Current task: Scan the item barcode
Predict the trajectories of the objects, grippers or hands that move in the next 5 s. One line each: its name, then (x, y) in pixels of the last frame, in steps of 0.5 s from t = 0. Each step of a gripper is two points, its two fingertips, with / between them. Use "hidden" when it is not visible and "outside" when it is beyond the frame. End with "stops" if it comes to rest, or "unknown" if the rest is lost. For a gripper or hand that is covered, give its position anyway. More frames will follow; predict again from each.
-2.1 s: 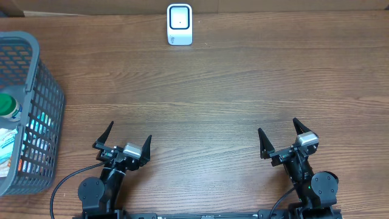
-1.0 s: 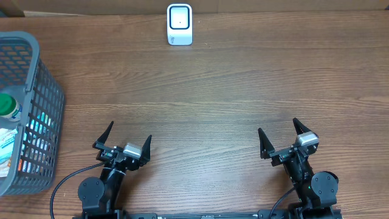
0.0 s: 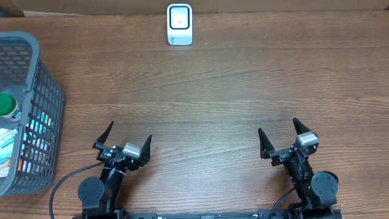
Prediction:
robot's left gripper: (113, 123)/(145, 135) (112, 124)/(145, 132) (103, 104)/(137, 109) (115, 84)/(144, 85) (43, 84)/(76, 64) outside outside (12, 168)/(17, 157) (19, 168)/(23, 159) (21, 164)/(21, 164) outside

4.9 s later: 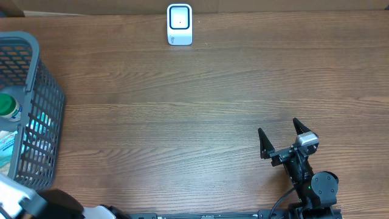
teal wipes pouch: (8, 145) (8, 145) (8, 145) (8, 145) (8, 145) hidden (8, 145) (8, 145) (8, 145) (10, 134) (18, 82)
robot's left gripper: outside (90, 61)/(90, 61) (204, 87)/(204, 87) (209, 101)/(228, 98) (124, 52)/(147, 42) outside outside outside/(8, 141) (6, 163)/(22, 147) (17, 158)/(18, 157) outside

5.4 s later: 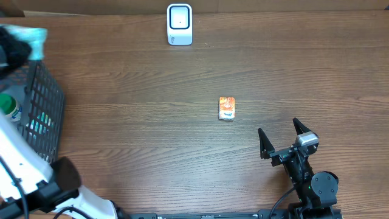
teal wipes pouch: (26, 41) (131, 73) (194, 99) (195, 109) stops
robot's left gripper: (39, 49)/(40, 49) (165, 72)/(166, 72) (190, 109)/(192, 110) (185, 104)/(196, 109) (71, 49)/(90, 44) outside (5, 141)/(17, 127) (28, 139)/(38, 128) (37, 135)/(37, 135) outside (6, 126)/(15, 115)

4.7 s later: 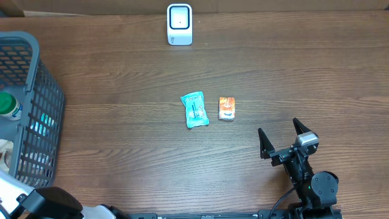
small teal tissue pack: (43, 125) (43, 125) (43, 124) (43, 123) (26, 111) (7, 75) (77, 83) (165, 107) (160, 114) stops
robot's left gripper: outside (22, 135)/(29, 125) (31, 140)/(41, 127) (37, 131)/(38, 131) (26, 127)/(26, 127) outside (82, 72)/(82, 72) (154, 98)/(154, 98) (157, 103)/(161, 99) (72, 52)/(100, 37) outside

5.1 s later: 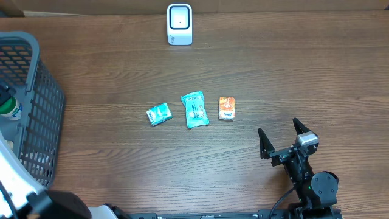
jar with green lid: (9, 106) (9, 106) (9, 106) (9, 106) (8, 105) (7, 104) (19, 63) (65, 53) (130, 83) (137, 95) (136, 95)
robot's left gripper: outside/(0, 90) outside/(12, 99) outside/(15, 95) outside/(15, 94) outside/(15, 99) outside/(3, 93) outside (74, 56)/(91, 48) (126, 86)/(141, 82) (126, 93)/(143, 90) (122, 90)/(144, 86)

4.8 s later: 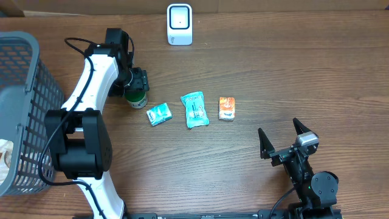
cream and brown snack bag: (12, 163) (12, 163) (12, 163) (12, 163) (12, 163) (12, 163) (8, 152) (3, 138) (47, 109) (124, 71) (198, 82)
robot's left gripper: (123, 92)/(145, 89) (103, 61)/(135, 55) outside/(4, 85) outside/(5, 129) (11, 189)/(25, 158) (16, 186)/(29, 158) (21, 172)/(25, 165) (5, 157)/(8, 150) outside (114, 48)/(122, 46) (193, 88)/(200, 89)

